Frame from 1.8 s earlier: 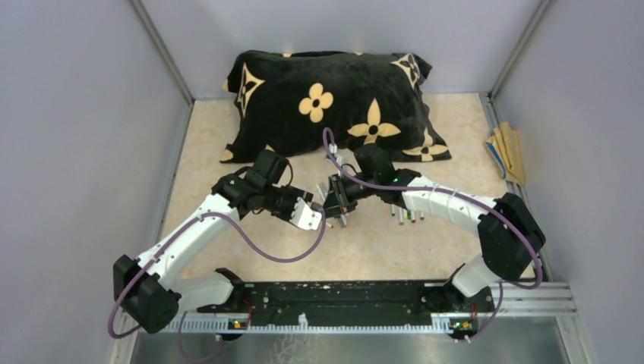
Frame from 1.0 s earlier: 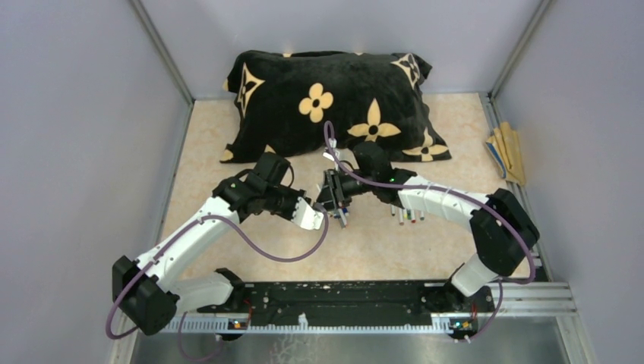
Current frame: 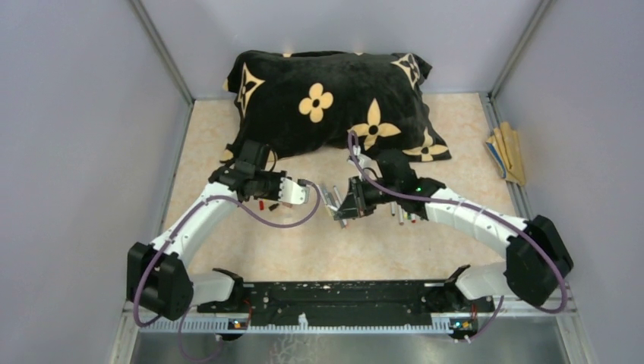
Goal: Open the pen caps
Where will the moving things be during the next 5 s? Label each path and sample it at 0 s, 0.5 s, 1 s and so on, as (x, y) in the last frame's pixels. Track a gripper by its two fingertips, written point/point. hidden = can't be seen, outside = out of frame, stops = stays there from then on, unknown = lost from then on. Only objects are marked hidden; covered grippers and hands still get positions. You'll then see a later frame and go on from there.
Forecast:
thin white pen with green tip: (339, 211) hidden hidden hidden hidden (371, 202) (371, 202) hidden hidden hidden (392, 202)
robot's left gripper: (277, 184)/(277, 188) (275, 192)/(275, 195) (276, 196)/(277, 198) (277, 194)/(280, 204) (280, 173)/(285, 188) (279, 168)/(286, 183) (271, 168)/(279, 181) (272, 169)/(279, 182) (273, 169)/(280, 182) (266, 165)/(279, 184) (264, 164)/(277, 184)
robot's right gripper: (336, 217)/(336, 216) (370, 198)/(370, 198) (383, 199)/(383, 200) (383, 199)/(384, 199) (386, 201)/(389, 201) (360, 192)/(362, 192) (360, 201)/(361, 201) (384, 202)/(385, 202) (386, 200)/(389, 200) (343, 193)/(349, 192) (337, 195)/(342, 194)

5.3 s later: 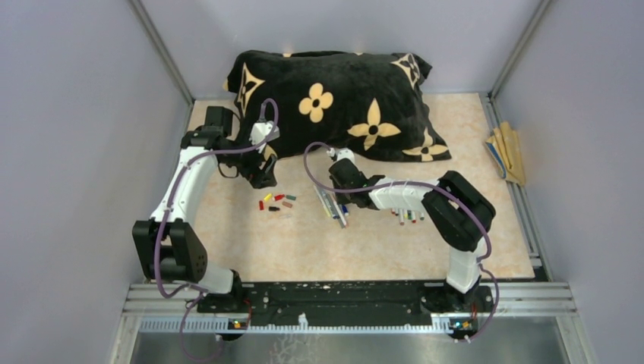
white marker with blue tip: (340, 199) (346, 188) (318, 165) (302, 162) (299, 163) hidden hidden hidden hidden hidden hidden
blue pen cap: (344, 208) (349, 200) (318, 180) (301, 177) (298, 178) hidden hidden hidden hidden hidden hidden
robot's left gripper: (262, 164)/(275, 183) (266, 160)/(280, 179) (293, 173)/(298, 187) (303, 184)/(306, 195) (303, 186)/(303, 186) (292, 187)/(292, 188) (282, 189)/(282, 190) (284, 188)/(284, 189) (285, 185)/(285, 186) (288, 182)/(286, 188) (297, 183)/(290, 202)
robot's right gripper: (337, 196)/(341, 195) (343, 183)/(343, 183) (317, 161)/(317, 161) (302, 153)/(302, 153) (298, 154)/(298, 154) (322, 150)/(329, 152) (308, 178)/(317, 182) (297, 198)/(305, 201) (293, 205)/(296, 207) (300, 206)/(300, 207) (304, 205)/(304, 205)

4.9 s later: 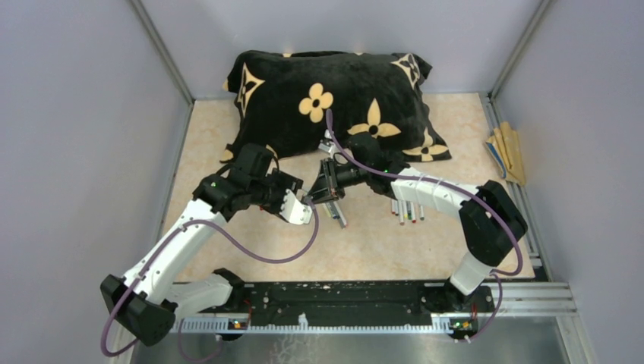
pink pen cap: hidden hidden hidden (332, 198) (332, 198) hidden (332, 198) (332, 198) (332, 198) (332, 198) (315, 202)
robot's left gripper: (295, 181)/(288, 201) (297, 185)/(291, 201) (296, 191)/(295, 194) (293, 195)/(291, 198) (292, 192)/(291, 195) (296, 192)/(295, 195) (268, 179)/(267, 182) (285, 195)/(285, 198) (290, 204)/(291, 206) (291, 202)/(293, 208) (290, 184)/(294, 198)
robot's right gripper: (304, 204)/(304, 204) (305, 208)/(305, 208) (305, 208)/(308, 210) (302, 204)/(303, 204) (302, 205)/(303, 205) (311, 205)/(311, 205) (340, 216)/(340, 216) (376, 197)/(376, 197) (382, 198)/(382, 198) (383, 198)/(385, 198) (386, 200)/(390, 200)

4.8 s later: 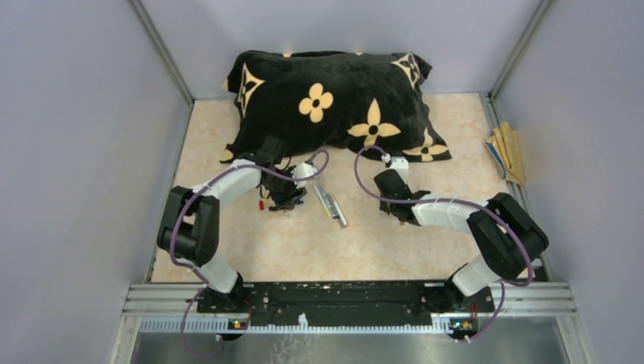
white marker with pink tip: (338, 210) (338, 210) (338, 210) (338, 210) (345, 211) (349, 203) (324, 200) (317, 209) stops
pink pen cap: (332, 198) (287, 208) (287, 208) (287, 208) (287, 208) (287, 208) hidden hidden hidden hidden hidden
robot's left gripper: (289, 195)/(293, 209) (284, 167)/(292, 185) (248, 140)/(267, 161) (243, 137)/(263, 156) (250, 137)/(268, 157) (263, 161)/(274, 186) (297, 175)/(292, 208) (305, 189)/(298, 207) (299, 192)/(298, 194) stops
robot's right gripper: (385, 200)/(388, 200) (369, 191)/(372, 191) (338, 207)/(341, 206) (337, 207)/(339, 206) (341, 206)/(345, 205) (347, 198)/(347, 198) (316, 193)/(316, 193) (307, 205)/(307, 205) stops

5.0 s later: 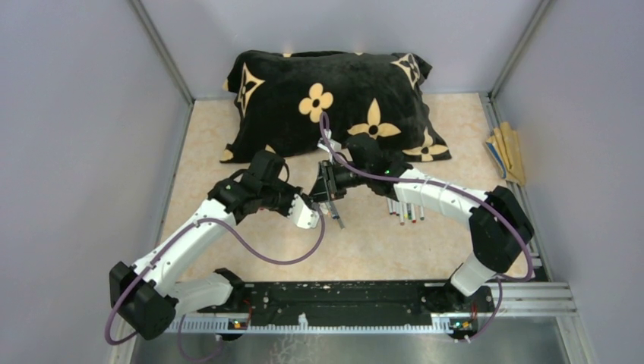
white marker with pink tip: (318, 206) (321, 207) (339, 225) (379, 211) hidden hidden (383, 204) (383, 204) (383, 204) (383, 204) hidden
robot's left gripper: (297, 192)/(296, 195) (299, 190)/(298, 193) (271, 170)/(271, 173) (276, 190)/(276, 193) (280, 199)/(280, 202) (279, 199)/(281, 210) (277, 167)/(285, 191) (248, 151)/(265, 174) (242, 147)/(261, 169) (248, 145)/(266, 167) (265, 169)/(275, 194)
robot's right gripper: (304, 204)/(306, 204) (310, 204)/(310, 203) (334, 223)/(334, 223) (370, 200)/(370, 200) (381, 197)/(381, 197) (382, 199)/(383, 199) (379, 198)/(388, 198) (335, 206)/(344, 202) (334, 216)/(339, 214) (341, 218)/(342, 217) (345, 210)/(345, 210)

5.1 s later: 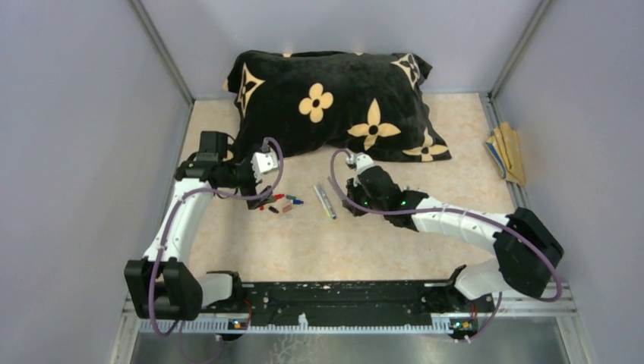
slim grey pen: (340, 195) (327, 202) (320, 210) (318, 213) (318, 212) (314, 220) (325, 210) (336, 179) (331, 158) (325, 157) (312, 164)
robot's left gripper: (270, 171)/(276, 200) (304, 177)/(296, 207) (307, 194)/(301, 205) (302, 200)/(301, 201) (303, 198)/(302, 200) (304, 204)/(304, 205) (315, 178)/(307, 209) (314, 163)/(323, 192) (329, 171)/(332, 189) (330, 182)/(330, 182) (310, 171)/(310, 171)
robot's right gripper: (345, 203)/(345, 203) (328, 212)/(328, 212) (323, 219)/(323, 219) (315, 215)/(320, 212) (309, 215)/(312, 214) (302, 212)/(304, 212) (306, 207)/(306, 207) (345, 160)/(345, 160) (333, 144)/(333, 144) (329, 145)/(329, 145) (353, 140)/(362, 140)

